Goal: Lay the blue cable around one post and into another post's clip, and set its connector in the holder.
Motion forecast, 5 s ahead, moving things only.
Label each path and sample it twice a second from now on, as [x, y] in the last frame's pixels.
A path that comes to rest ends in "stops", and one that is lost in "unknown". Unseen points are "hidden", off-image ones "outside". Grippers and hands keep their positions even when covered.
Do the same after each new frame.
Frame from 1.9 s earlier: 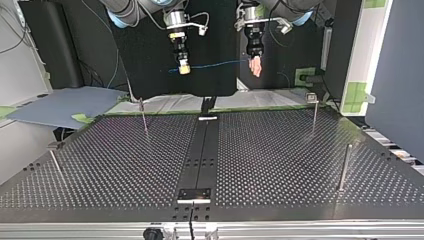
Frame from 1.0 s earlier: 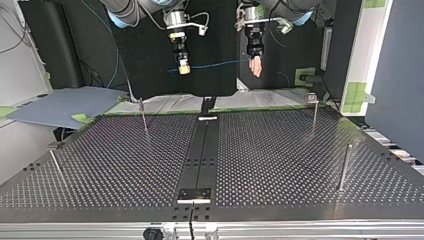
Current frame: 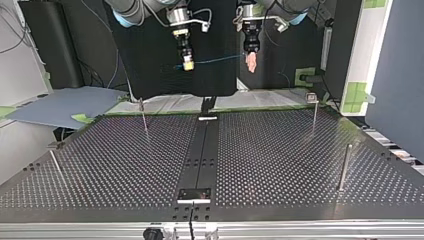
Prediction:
blue cable: [238, 56] [238, 55] [238, 53] [238, 58] [239, 67] [241, 76] [251, 84] [264, 91] [275, 100] [288, 108] [301, 116]
robot's left gripper: [251, 60] [251, 60] [253, 50] [251, 52] [254, 62] [260, 82] [282, 93] [295, 101] [308, 107] [331, 121] [363, 132]
robot's right gripper: [189, 65] [190, 63] [193, 63] [187, 72] [181, 71] [174, 78] [184, 86] [195, 98] [213, 108] [225, 111] [232, 114]

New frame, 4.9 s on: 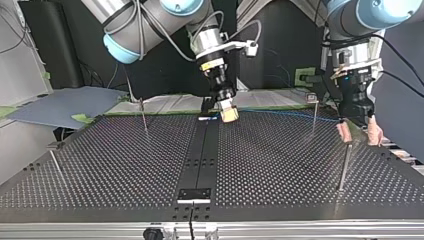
blue cable: [298, 115] [314, 123] [328, 131] [329, 140] [329, 150] [325, 157] [316, 157] [307, 157] [297, 155] [287, 152] [277, 148]
robot's left gripper: [357, 130] [383, 141] [421, 147] outside outside [418, 183] [392, 175] [367, 167] [356, 162] stops
robot's right gripper: [229, 114] [243, 120] [251, 130] [249, 141] [244, 146] [238, 148] [229, 147] [215, 137] [192, 133] [169, 125] [144, 122]

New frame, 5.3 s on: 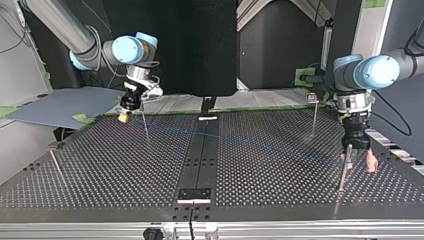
blue cable: [272, 146] [265, 137] [262, 108] [259, 102] [256, 109] [255, 116] [258, 115] [262, 109] [266, 103] [269, 100] [272, 103]
robot's left gripper: [357, 159] [356, 159] [355, 159] [354, 159] [352, 160] [349, 161] [348, 161] [348, 161] [349, 157] [350, 152] [346, 144]
robot's right gripper: [128, 117] [101, 99] [114, 77] [111, 68] [92, 84] [89, 88] [101, 91] [116, 90] [122, 92] [129, 92] [130, 92]

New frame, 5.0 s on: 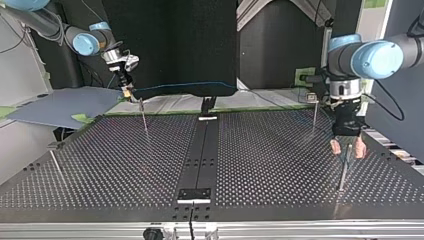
robot's left gripper: [346, 144] [361, 131] [407, 142] [398, 154] [379, 141] [374, 136] [371, 136] [370, 136] stops

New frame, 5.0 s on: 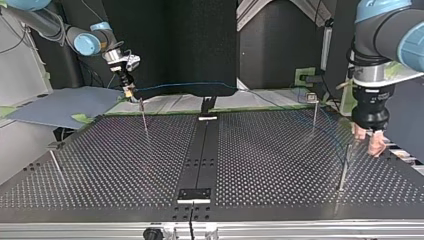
robot's left gripper: [367, 134] [334, 116] [306, 114] [284, 118] [258, 112] [235, 84] [212, 69] [181, 65] [157, 45] [154, 41] [167, 64]

